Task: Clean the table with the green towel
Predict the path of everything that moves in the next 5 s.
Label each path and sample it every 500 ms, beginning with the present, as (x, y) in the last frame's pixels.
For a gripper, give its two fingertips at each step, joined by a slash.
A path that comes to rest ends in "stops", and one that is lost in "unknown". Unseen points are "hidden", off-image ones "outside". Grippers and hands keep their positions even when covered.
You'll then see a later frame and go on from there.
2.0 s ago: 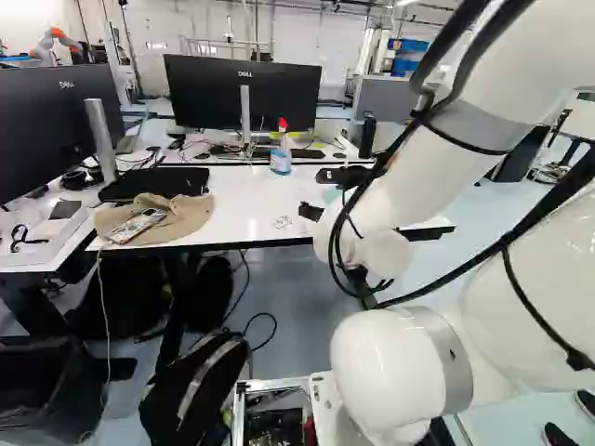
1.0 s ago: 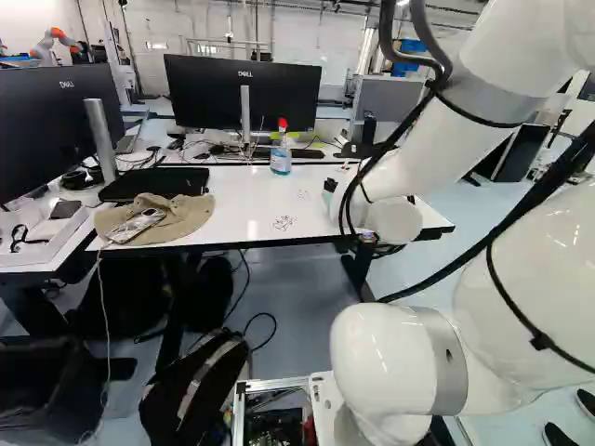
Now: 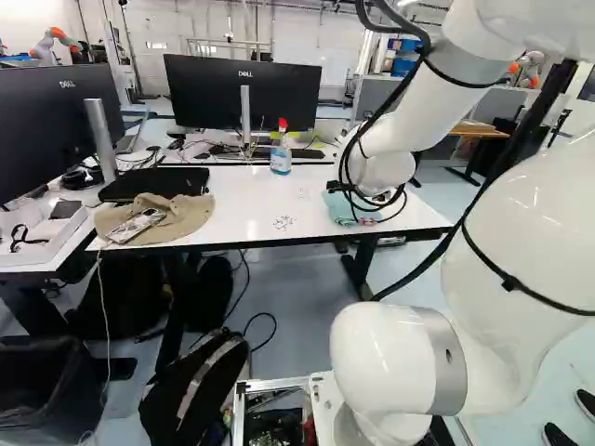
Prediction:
green towel: (352, 205) (352, 205) (352, 205) (352, 205) (352, 205) (352, 205) (352, 205) (351, 206) (351, 204) (345, 198) (336, 190)
robot's right gripper: (329, 191)/(375, 199) (324, 196)/(368, 204) (319, 190)/(361, 197) (325, 188)/(367, 196) (326, 188)/(368, 196) (326, 190)/(368, 197) (326, 196)/(365, 203) (340, 200)/(348, 202) (343, 198)/(347, 199) (344, 190)/(349, 191) (334, 177)/(338, 178)

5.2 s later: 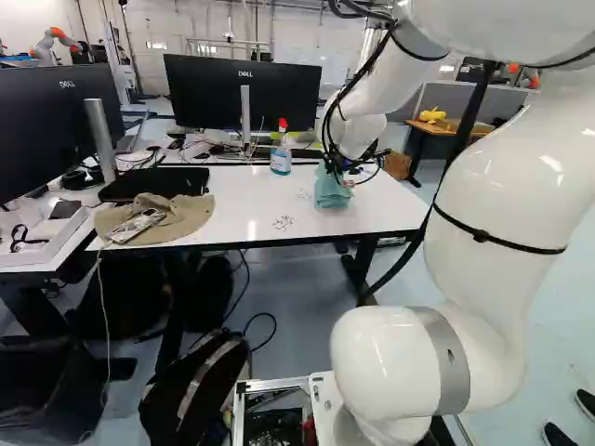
green towel: (333, 187) (318, 183) (304, 179) (292, 176) (288, 177) (284, 178) (286, 184) (287, 190) (293, 194) stops
robot's right gripper: (329, 174)/(333, 174) (315, 171)/(319, 171) (301, 168)/(305, 168) (287, 165)/(292, 165) (280, 164)/(285, 164) (280, 169)/(284, 169) (280, 176)/(284, 176) (281, 182)/(285, 182) (289, 186)/(293, 186) (291, 189)/(295, 189) (291, 197)/(295, 197)

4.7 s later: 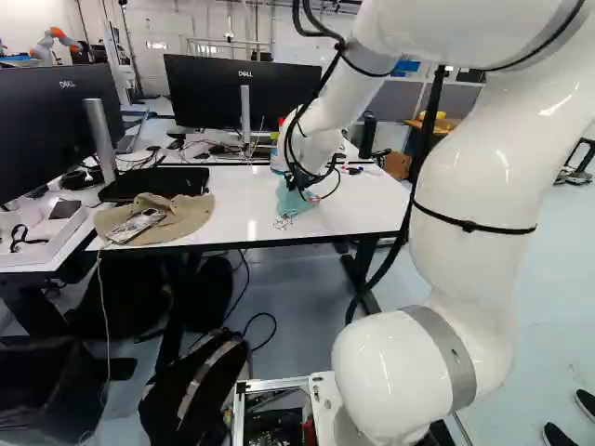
green towel: (295, 198) (295, 198) (295, 199) (298, 199) (307, 201) (314, 200) (315, 195) (309, 192) (299, 191) (289, 190) (283, 192)
robot's right gripper: (291, 192)/(295, 192) (291, 197)/(295, 197) (291, 199)/(295, 199) (291, 200)/(296, 200) (303, 202)/(308, 202) (313, 199)/(317, 200) (311, 193)/(315, 193) (303, 188)/(307, 188) (291, 187)/(294, 187) (279, 187)/(283, 187) (270, 191)/(274, 190)

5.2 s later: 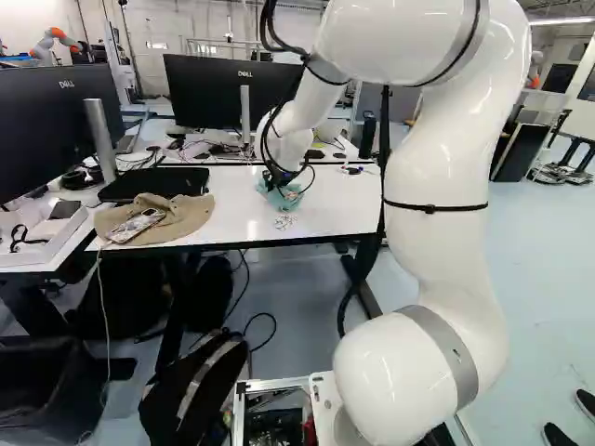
green towel: (282, 194) (288, 200) (300, 201) (308, 198) (307, 195) (297, 193) (287, 193) (285, 197) (292, 201) (302, 204) (312, 206)
robot's right gripper: (270, 193)/(274, 193) (280, 197)/(284, 197) (293, 198)/(297, 198) (304, 196)/(308, 196) (300, 191)/(304, 192) (288, 189)/(292, 189) (276, 190)/(280, 190) (271, 195)/(275, 195) (281, 200)/(285, 200) (295, 203)/(299, 203) (306, 204)/(310, 204)

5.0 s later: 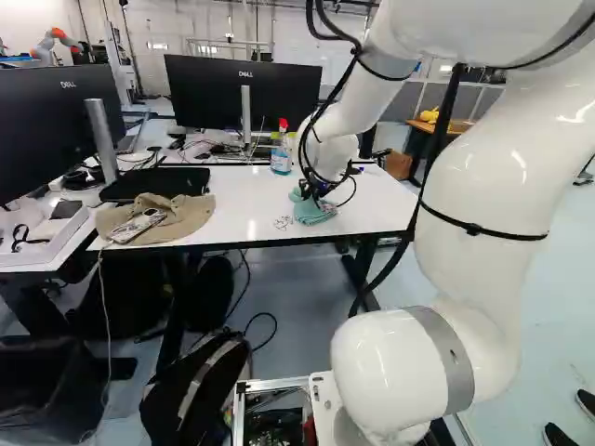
green towel: (312, 206) (313, 205) (315, 204) (315, 210) (315, 215) (312, 211) (297, 205) (283, 203) (269, 207) (265, 212) (267, 218)
robot's right gripper: (306, 204)/(310, 204) (307, 196)/(311, 197) (308, 193)/(313, 194) (308, 199)/(313, 199) (308, 202)/(313, 202) (307, 198)/(312, 198) (293, 190)/(298, 190) (278, 189)/(283, 189) (264, 191)/(268, 191) (259, 198)/(264, 198) (259, 204)/(264, 203)

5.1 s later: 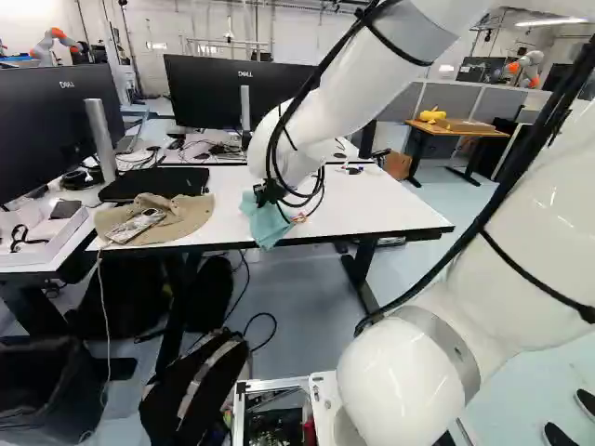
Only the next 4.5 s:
green towel: (267, 219) (268, 223) (268, 224) (269, 225) (277, 232) (292, 233) (299, 228) (295, 223) (285, 221) (278, 224)
robot's right gripper: (259, 206)/(264, 205) (259, 214)/(264, 213) (260, 217)/(265, 216) (261, 220)/(266, 219) (271, 225)/(276, 224) (287, 225)/(292, 225) (294, 219)/(299, 219) (287, 212)/(292, 212) (273, 211)/(278, 211) (261, 216)/(266, 215)

